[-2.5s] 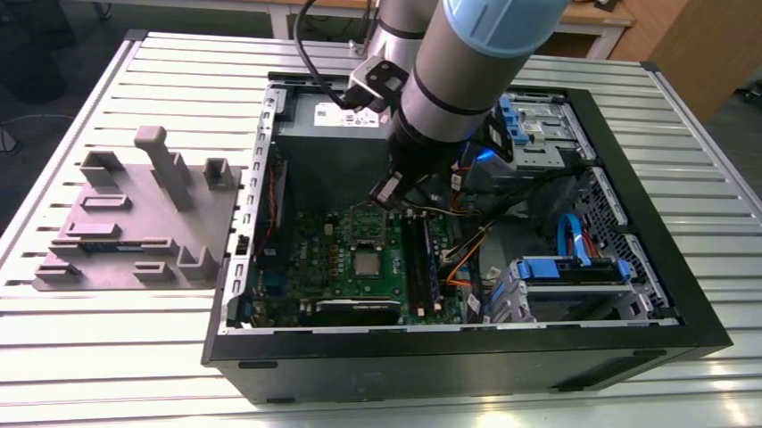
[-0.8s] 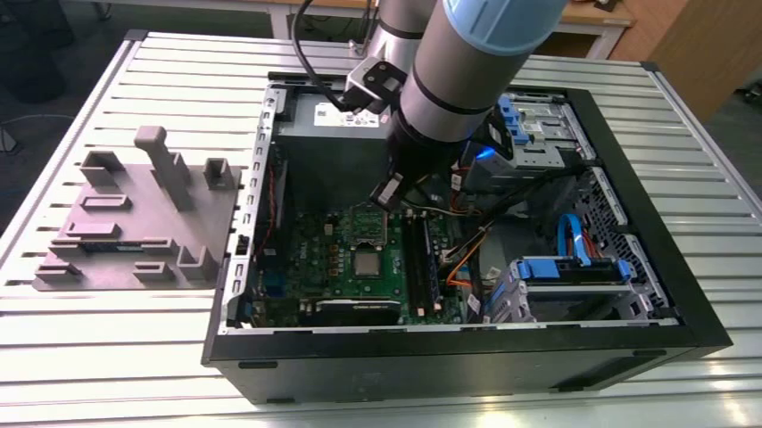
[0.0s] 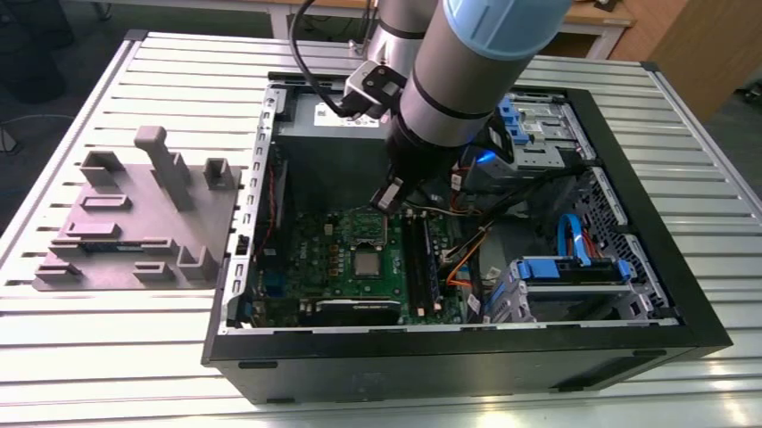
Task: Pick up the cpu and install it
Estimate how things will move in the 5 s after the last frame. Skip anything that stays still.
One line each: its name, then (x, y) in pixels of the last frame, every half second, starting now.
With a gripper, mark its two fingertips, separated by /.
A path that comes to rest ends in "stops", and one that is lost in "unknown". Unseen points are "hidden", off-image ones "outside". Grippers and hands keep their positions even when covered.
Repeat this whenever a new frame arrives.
metal CPU socket load plate: (368, 226) (368, 227) (368, 229) (368, 230) (368, 232) (367, 234) (367, 239) (367, 249) (367, 259) (367, 265) (367, 265)
gripper: (395, 206)/(395, 206) (395, 208)/(395, 208) (395, 211)/(395, 211) (395, 212)/(395, 212) (395, 215)/(395, 215) (395, 218)/(395, 218) (396, 220)/(396, 220) (396, 223)/(396, 223) (396, 226)/(396, 226) (396, 229)/(395, 229) (390, 229)/(390, 229)

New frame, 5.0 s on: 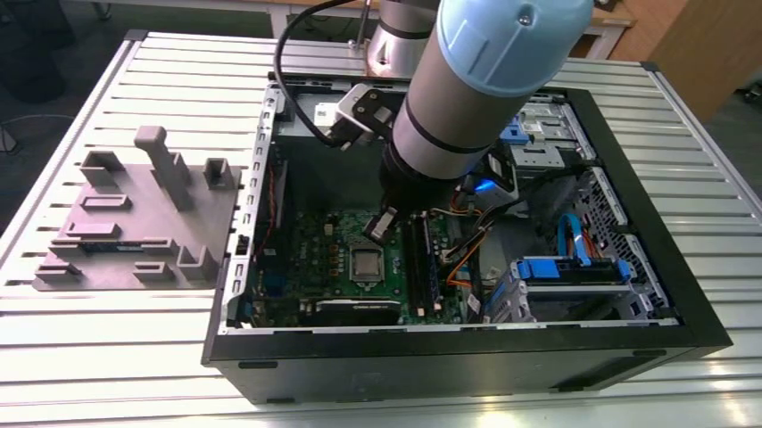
gripper: (390, 229)/(390, 229) (389, 229)/(389, 230) (389, 229)/(389, 230) (390, 229)/(390, 230) (398, 228)/(398, 228) (399, 219)/(399, 220) (403, 214)/(403, 214) (410, 211)/(410, 211) stops

